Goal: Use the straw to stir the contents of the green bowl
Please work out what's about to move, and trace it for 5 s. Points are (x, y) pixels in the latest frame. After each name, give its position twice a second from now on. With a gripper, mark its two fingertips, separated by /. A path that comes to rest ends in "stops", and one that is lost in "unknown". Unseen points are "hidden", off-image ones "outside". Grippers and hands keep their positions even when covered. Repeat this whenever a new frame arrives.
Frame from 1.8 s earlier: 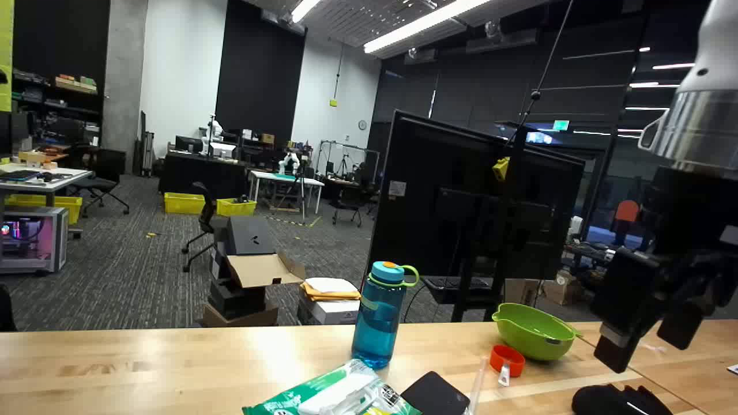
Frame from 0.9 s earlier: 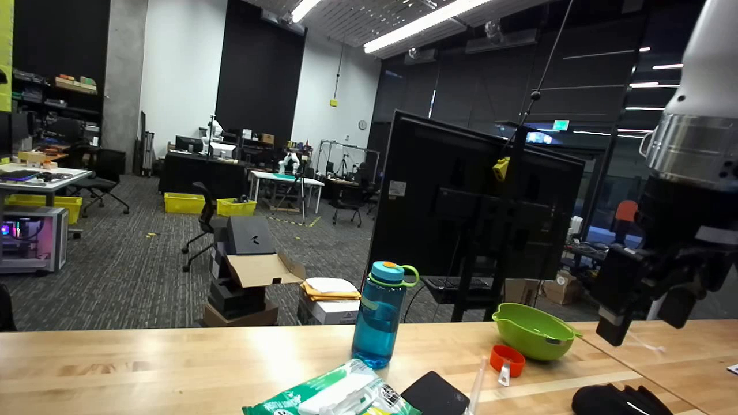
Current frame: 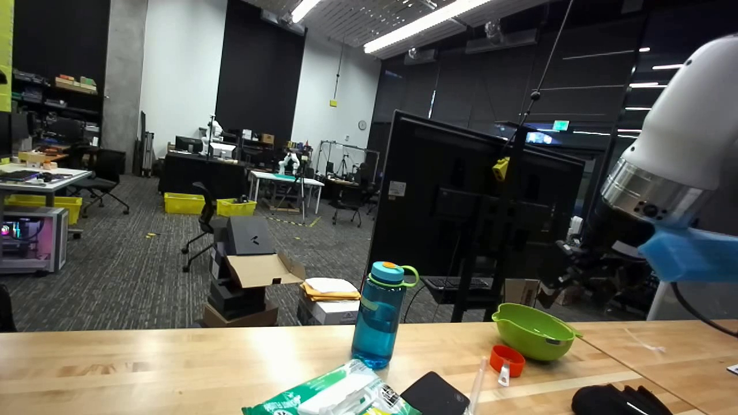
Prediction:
gripper: (593, 303)/(544, 304) (572, 319)/(524, 313) (559, 303)/(515, 295) (535, 292)/(496, 284) (524, 301)/(487, 292) (524, 301)/(487, 292) (524, 302)/(487, 293) (508, 304)/(473, 294) (491, 320)/(458, 310) (483, 337)/(449, 327) (488, 345)/(453, 335)

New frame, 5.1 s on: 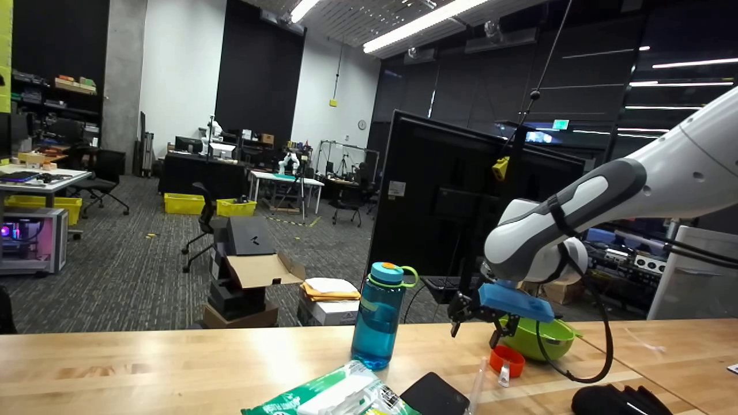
gripper: (490, 346)/(454, 336) (493, 352)/(457, 342) (497, 358)/(461, 348) (504, 360)/(468, 350) (506, 361)/(469, 351) (503, 363)/(466, 353) (501, 363)/(464, 354) (502, 366)/(465, 356) (494, 366)/(458, 356) (489, 368)/(452, 356) (485, 367)/(457, 356)

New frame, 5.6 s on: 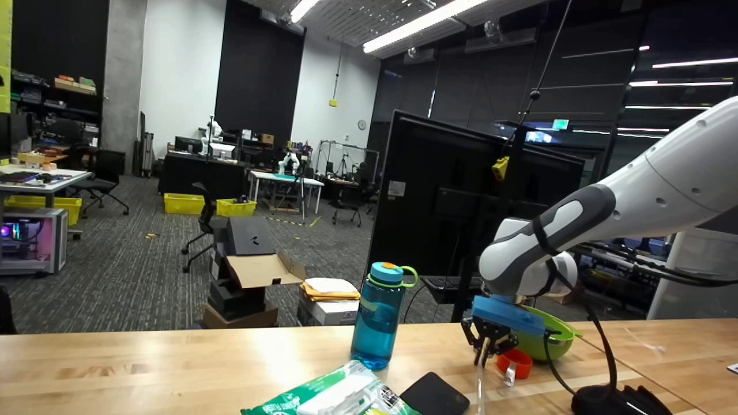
clear plastic straw: (481, 391) (476, 378) (473, 364) (487, 344) (502, 326) (524, 307) (528, 295) (530, 284) (532, 273) stops
gripper: (481, 365)/(477, 363) (470, 359)/(468, 359) (471, 339)/(469, 338) (481, 314)/(479, 313) (492, 294)/(490, 293) (508, 274)/(506, 274) (524, 258)/(522, 258) (520, 250)/(519, 250) (512, 243)/(510, 243) stops

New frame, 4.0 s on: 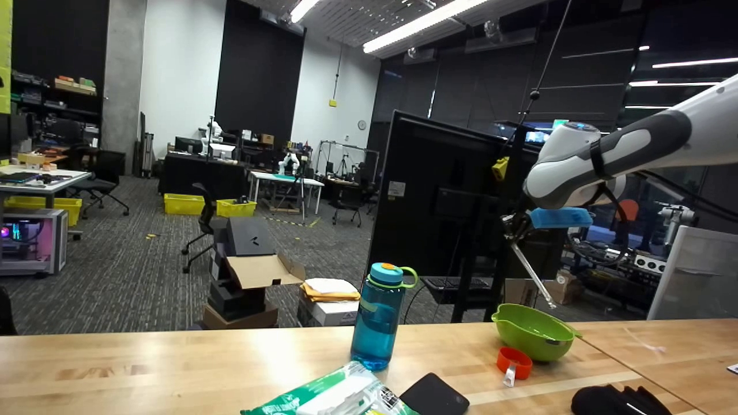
clear plastic straw: (532, 273) (532, 273) (532, 273) (527, 272) (522, 276) (519, 284) (519, 296) (519, 304) (520, 309) (520, 315) (511, 312)
gripper: (512, 243)/(510, 243) (512, 241)/(511, 241) (512, 243)/(511, 243) (509, 242)/(507, 242) (506, 243)/(504, 243) (503, 251)/(502, 251) (502, 262)/(501, 262) (502, 265)/(500, 266) (502, 272)/(500, 272) (501, 279)/(500, 279) (492, 283)/(490, 284)

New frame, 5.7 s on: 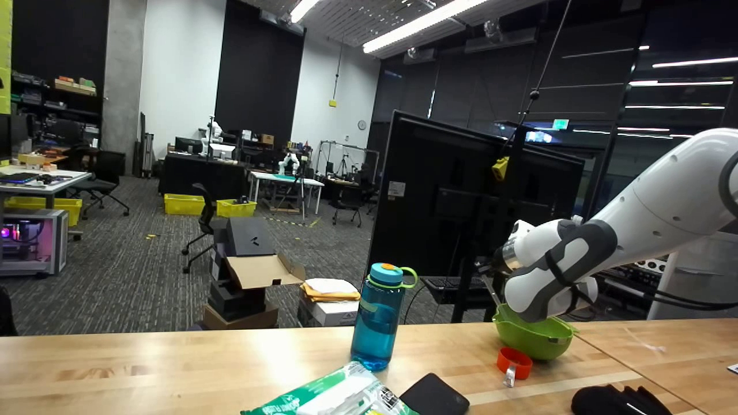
clear plastic straw: (500, 308) (510, 297) (520, 286) (508, 297) (508, 305) (504, 311) (501, 312) (509, 304) (519, 305) (513, 316) (514, 311)
gripper: (481, 270)/(479, 271) (496, 257)/(495, 258) (503, 249)/(502, 249) (492, 259)/(490, 260) (492, 268)/(491, 269) (488, 280)/(487, 280) (479, 279)/(478, 279) (491, 268)/(490, 268) (502, 270)/(501, 271) (496, 284)/(495, 285) (494, 276)/(492, 277)

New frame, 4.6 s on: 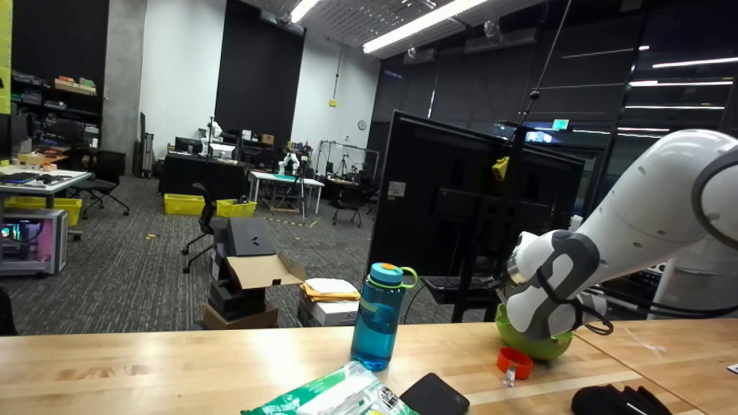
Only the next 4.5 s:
clear plastic straw: (512, 318) (514, 309) (519, 296) (524, 282) (542, 301) (571, 342) (588, 369) (581, 381) (571, 380) (565, 383)
gripper: (495, 284)/(493, 285) (497, 273)/(495, 274) (513, 271)/(511, 271) (510, 250)/(508, 251) (520, 245)/(519, 246) (545, 287)/(543, 288) (559, 314)/(557, 315) (547, 340)/(545, 340) (533, 339)/(532, 340) (528, 342)/(526, 343)

